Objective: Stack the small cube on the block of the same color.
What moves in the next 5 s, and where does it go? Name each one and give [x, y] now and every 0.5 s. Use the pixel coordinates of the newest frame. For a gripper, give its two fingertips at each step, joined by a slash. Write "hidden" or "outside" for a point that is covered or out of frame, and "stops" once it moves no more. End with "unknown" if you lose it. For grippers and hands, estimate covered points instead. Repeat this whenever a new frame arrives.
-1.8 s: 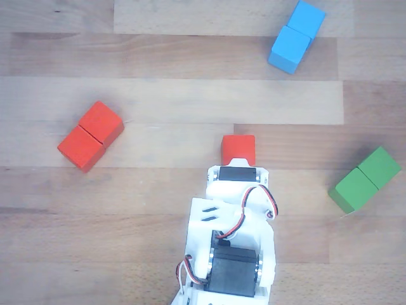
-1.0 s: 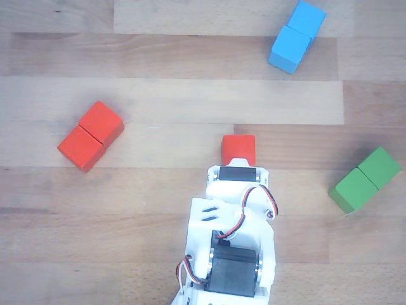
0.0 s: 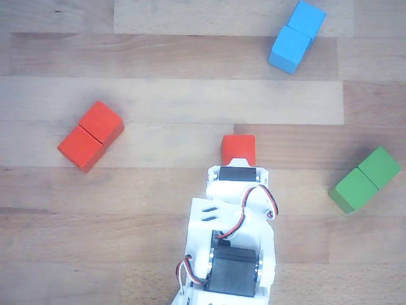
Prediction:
white robot gripper: [239, 159]/[238, 167] [239, 159]/[238, 167] [255, 125]/[254, 136] [258, 123]/[256, 140] [260, 120]/[256, 147] [257, 115]/[250, 160] [247, 117]/[243, 162] [241, 121]/[238, 166] [239, 123]/[237, 169] [240, 125]/[237, 170] [246, 126]/[240, 169]

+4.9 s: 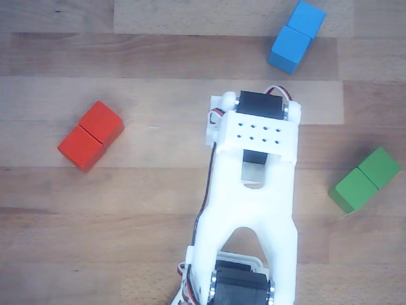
small red cube: hidden hidden hidden hidden hidden hidden [148, 107] [125, 106] [87, 104] hidden hidden
white robot gripper: [246, 126]/[240, 169] [245, 128]/[240, 169] [243, 130]/[240, 168] [242, 133]/[239, 168] [242, 134]/[240, 166] [232, 124]/[231, 157] [167, 102]/[177, 132] [117, 92]/[133, 121] [77, 90]/[96, 119] [81, 99]/[100, 128] [84, 111]/[103, 138]

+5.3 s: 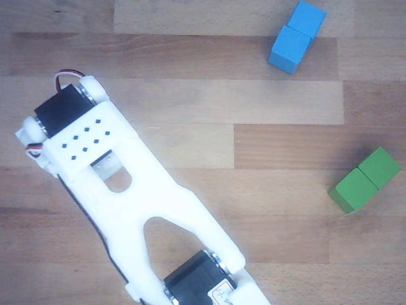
white robot gripper: [79, 118]/[100, 144] [80, 116]/[100, 142] [82, 115]/[102, 141] [85, 114]/[104, 140] [85, 114]/[105, 140] [89, 113]/[108, 139] [89, 113]/[108, 139] [89, 114]/[109, 139] [89, 114]/[109, 139] [84, 103]/[114, 139] [78, 93]/[120, 138]

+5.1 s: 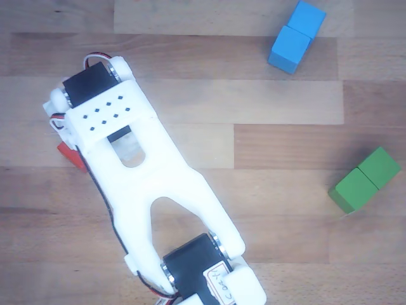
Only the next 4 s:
white robot gripper: [77, 91]/[121, 138] [69, 51]/[138, 121] [129, 0]/[174, 71] [221, 15]/[227, 87] [228, 111]/[228, 127] [226, 133]/[226, 144] [229, 142]/[229, 152] [231, 151]/[231, 159] [233, 158]/[233, 166]

